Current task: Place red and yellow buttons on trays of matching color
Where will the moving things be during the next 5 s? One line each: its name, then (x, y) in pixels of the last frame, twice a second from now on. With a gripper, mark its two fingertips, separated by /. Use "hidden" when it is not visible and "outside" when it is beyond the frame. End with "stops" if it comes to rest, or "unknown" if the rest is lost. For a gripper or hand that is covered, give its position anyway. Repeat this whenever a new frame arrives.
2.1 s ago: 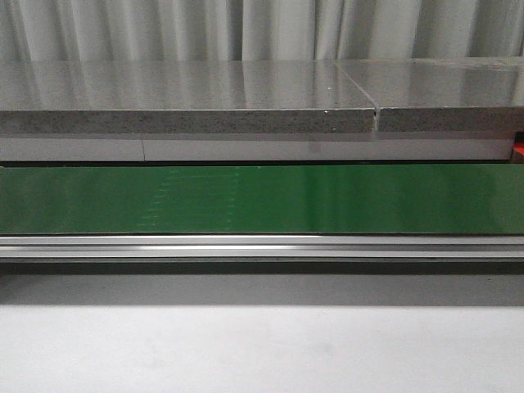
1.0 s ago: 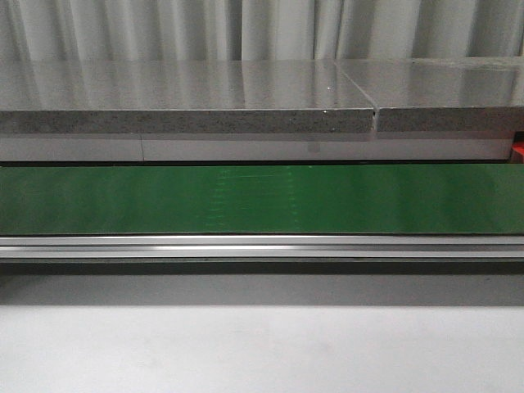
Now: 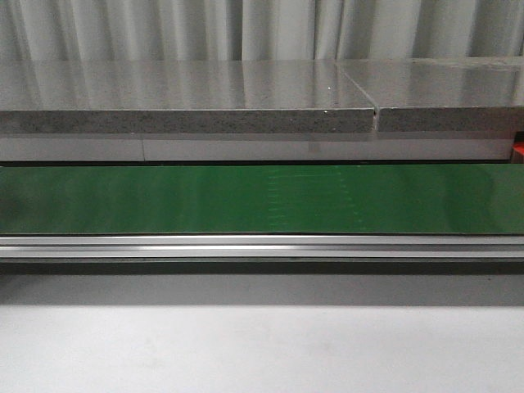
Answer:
red push button: hidden hidden (7, 169) (27, 168) (53, 168) (79, 168) (109, 167) (140, 167) (169, 167) (199, 167) (228, 167)

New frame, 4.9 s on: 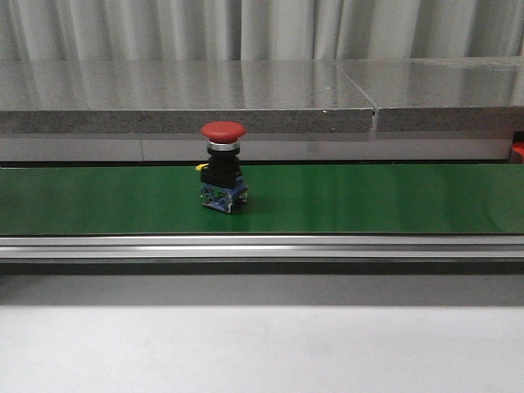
red push button: (223, 167) (253, 167) (282, 166) (312, 166) (341, 166) (372, 166) (405, 166) (437, 166) (469, 165) (499, 165) (521, 165)
yellow push button: hidden hidden hidden hidden (3, 168) (20, 166) (48, 166) (77, 166) (106, 165) (135, 165) (163, 165)
robot's right gripper: outside outside outside outside outside outside outside outside outside outside (505, 151)/outside

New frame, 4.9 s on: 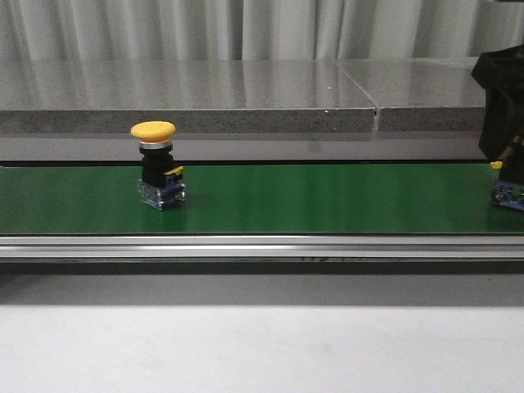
yellow push button: (158, 165) (187, 165) (216, 165) (245, 165) (274, 165) (303, 165) (331, 165) (362, 164) (393, 164) (426, 155) (467, 106)
robot's right gripper: (502, 144)/outside outside outside outside outside outside outside outside (424, 138)/(467, 128) (398, 153)/(430, 146) (437, 107)/(462, 102)

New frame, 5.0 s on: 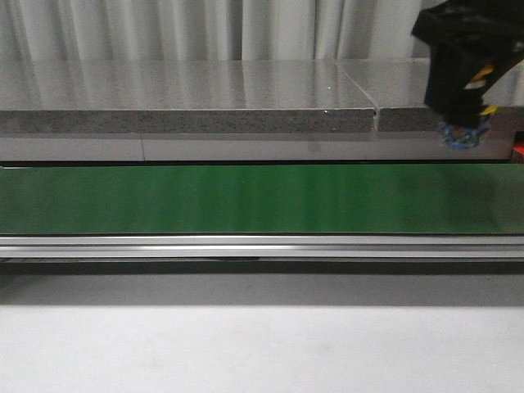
robot's right gripper: (440, 102)/(466, 97) outside outside outside outside outside outside outside outside outside outside

